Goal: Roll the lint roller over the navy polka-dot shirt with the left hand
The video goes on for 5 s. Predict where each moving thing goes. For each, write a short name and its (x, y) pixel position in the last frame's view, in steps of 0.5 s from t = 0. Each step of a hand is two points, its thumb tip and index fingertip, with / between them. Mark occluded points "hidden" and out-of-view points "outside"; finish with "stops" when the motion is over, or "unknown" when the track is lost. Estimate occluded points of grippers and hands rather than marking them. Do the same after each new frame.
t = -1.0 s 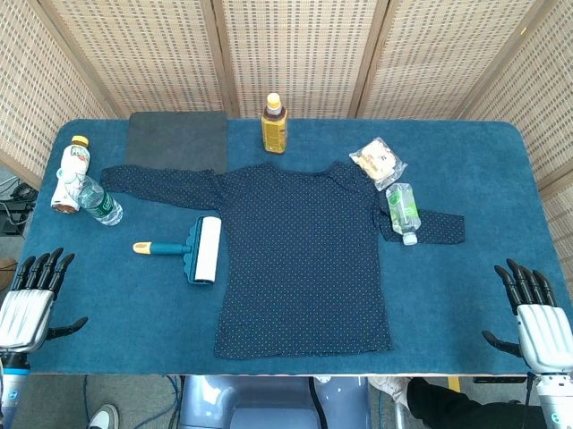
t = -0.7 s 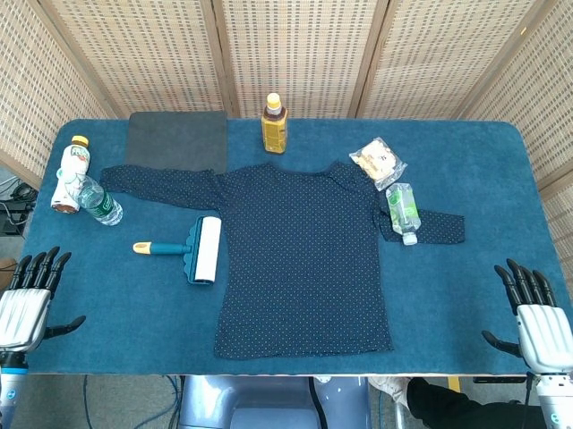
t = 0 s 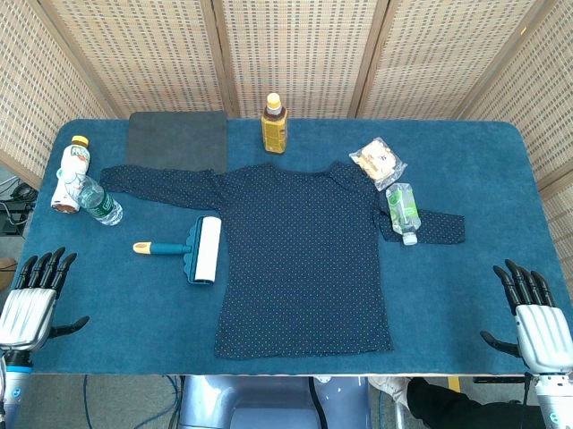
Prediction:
teal lint roller with white roll: (187, 249) (187, 249) (187, 249) (187, 249) (187, 249) (187, 249) (189, 249) (196, 239) (213, 232) (224, 239) (236, 245)
left hand: (90, 317)/(76, 254) (106, 298)/(97, 237) (132, 269)/(131, 237) (146, 261)/(147, 230) (157, 258)/(158, 232) (167, 259)/(167, 237) (172, 258)/(172, 242) (177, 248)/(179, 233) (192, 239)/(196, 225) (204, 244)/(210, 231) (222, 252)/(229, 237)
right hand: (480, 332)/(493, 266) (483, 331)/(496, 265) (484, 330)/(499, 265) (487, 328)/(502, 264) (486, 328)/(502, 264) (488, 327)/(503, 263) (488, 326)/(503, 262) (491, 325)/(508, 261) (497, 324)/(516, 259) (500, 323)/(521, 259) (500, 323)/(522, 259)

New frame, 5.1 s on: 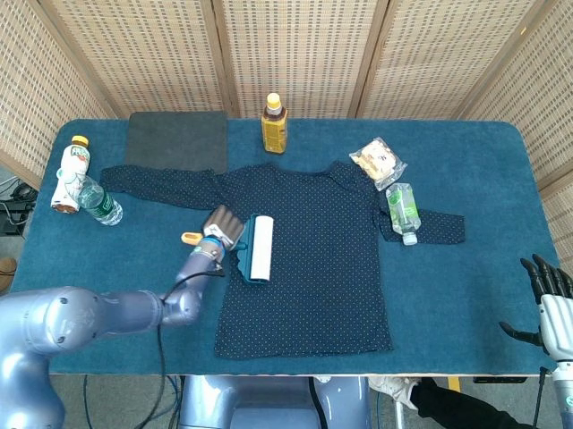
teal lint roller with white roll: (240, 247) (268, 260) (253, 257) (222, 251) (252, 256) (267, 263) (242, 259) (211, 244) (197, 233) (180, 240) (180, 240)
left hand: (227, 254)/(235, 239) (258, 268)/(265, 253) (243, 265)/(249, 249) (211, 257)/(218, 244) (242, 262)/(248, 248) (258, 269)/(264, 256) (231, 265)/(237, 252) (198, 251)/(203, 239) (180, 244)/(187, 227) (171, 255)/(187, 198) (166, 258)/(173, 198)
right hand: (500, 323)/(521, 258) (499, 322)/(521, 258) (498, 323)/(519, 258) (495, 323)/(515, 259) (498, 322)/(519, 258) (498, 322)/(519, 259) (494, 324)/(513, 259) (490, 325)/(509, 260) (486, 327)/(502, 262) (486, 326)/(503, 262) (489, 324)/(507, 260)

